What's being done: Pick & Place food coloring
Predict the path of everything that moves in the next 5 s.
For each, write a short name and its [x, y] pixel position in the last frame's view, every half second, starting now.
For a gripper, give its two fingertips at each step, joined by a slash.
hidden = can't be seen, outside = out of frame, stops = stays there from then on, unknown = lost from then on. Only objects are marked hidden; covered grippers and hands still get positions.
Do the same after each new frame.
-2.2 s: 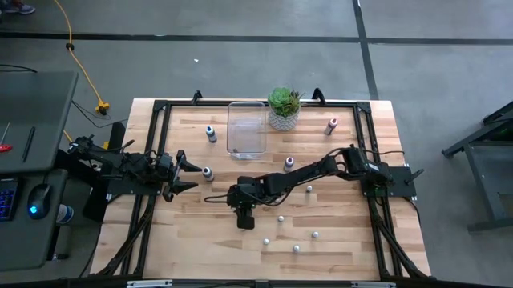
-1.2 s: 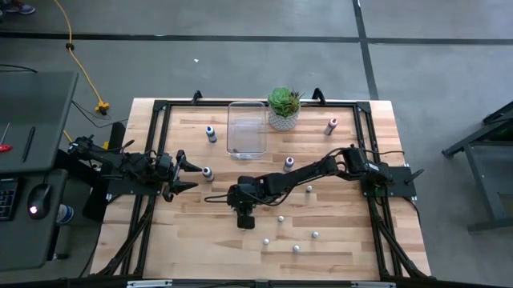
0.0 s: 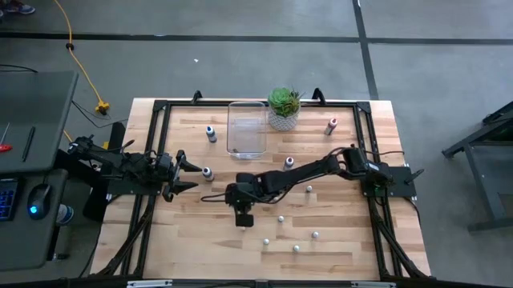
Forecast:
robot's right gripper: [233, 204]/[233, 202] [231, 166]/[232, 164] [235, 140]/[235, 138] [241, 129]/[241, 127] [240, 136]/[241, 134] [242, 142]/[243, 140] [240, 146]/[242, 144] [240, 148]/[242, 145] [240, 148]/[243, 144] [241, 140]/[244, 135] [253, 167]/[253, 160]

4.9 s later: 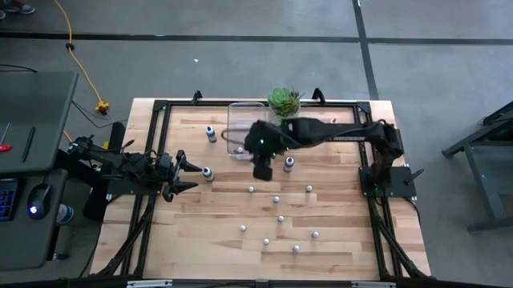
robot's right gripper: [249, 161]/[250, 154] [256, 180]/[256, 173] [256, 192]/[258, 186] [254, 193]/[254, 187] [253, 196]/[253, 186] [251, 190]/[252, 180] [249, 189]/[250, 179] stops

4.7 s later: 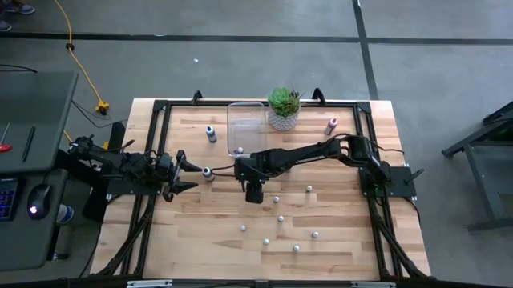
robot's right gripper: [249, 187]/[249, 181] [249, 186]/[250, 182] [249, 186]/[250, 183] [246, 184]/[247, 182] [237, 170]/[238, 168] [239, 140]/[241, 137] [249, 132]/[250, 129] [250, 132]/[251, 129] [249, 141]/[250, 138] [248, 148]/[248, 145] [247, 151]/[247, 149]

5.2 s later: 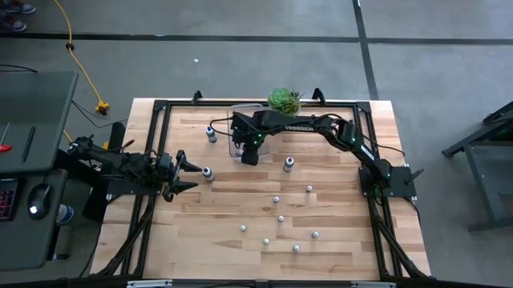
robot's right gripper: [246, 152]/[247, 149] [246, 153]/[246, 150] [246, 153]/[247, 148] [242, 143]/[244, 137] [255, 152]/[255, 145] [281, 211]/[279, 203] [257, 234]/[256, 227] [244, 231]/[243, 224] stops

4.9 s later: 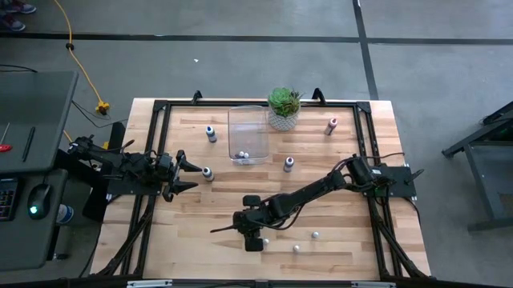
robot's right gripper: [241, 231]/[241, 224] [242, 231]/[241, 224] [241, 229]/[241, 226] [237, 227]/[237, 224] [225, 204]/[225, 202] [225, 170]/[225, 167] [243, 135]/[244, 133] [249, 144]/[250, 141] [248, 148]/[249, 146] stops

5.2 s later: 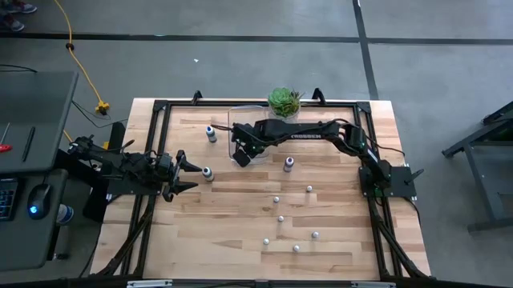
robot's right gripper: [250, 151]/[252, 149] [248, 157]/[250, 155] [248, 156]/[251, 154] [248, 156]/[252, 153] [249, 142]/[253, 138] [255, 161]/[257, 155] [285, 206]/[282, 199] [301, 232]/[302, 225] [299, 248]/[302, 242] [292, 249]/[296, 243] [296, 250]/[304, 241]

